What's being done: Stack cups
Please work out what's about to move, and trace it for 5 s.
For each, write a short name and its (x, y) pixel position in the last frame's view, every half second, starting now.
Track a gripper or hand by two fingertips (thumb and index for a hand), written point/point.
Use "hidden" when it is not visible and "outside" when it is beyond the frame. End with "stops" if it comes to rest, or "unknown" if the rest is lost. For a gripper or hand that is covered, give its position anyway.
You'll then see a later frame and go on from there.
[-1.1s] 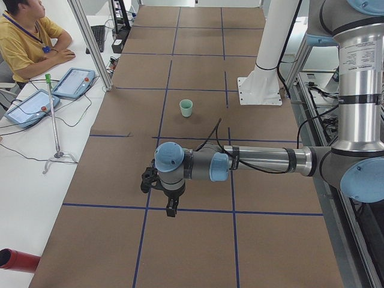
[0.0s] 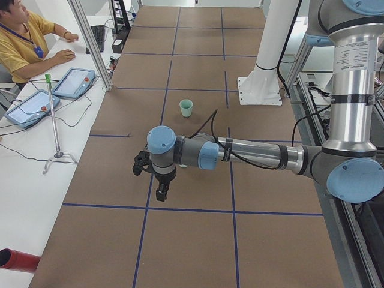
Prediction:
light green cup: (184, 158) (184, 158) (184, 158) (184, 158) (184, 158) (179, 140) (174, 122) (177, 110) (183, 101) (186, 97) (185, 98)
robot gripper: (161, 201)/(163, 194) (166, 187)/(168, 181) (172, 173)/(173, 168) (176, 168)/(177, 163) (180, 167)/(181, 163) (176, 147)/(177, 143) (172, 126)/(173, 123) (176, 114)/(176, 111) (183, 104)/(183, 101) (187, 99)/(187, 97) (186, 100)/(186, 98)
hand on the right: (68, 41)/(74, 41) (60, 41)/(65, 43) (53, 41)/(56, 44) (49, 45)/(50, 50) (46, 51)/(44, 57) stops

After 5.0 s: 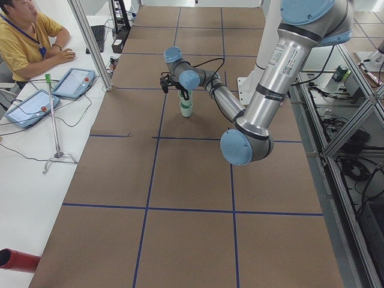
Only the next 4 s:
light green cup: (185, 98) (185, 99) (186, 104) stops
robot gripper: (186, 100)/(186, 98) (185, 102)/(185, 99) (185, 105)/(185, 100) (177, 125)/(177, 120) (164, 153)/(166, 147) (169, 196)/(171, 190) (178, 222)/(179, 215) stops

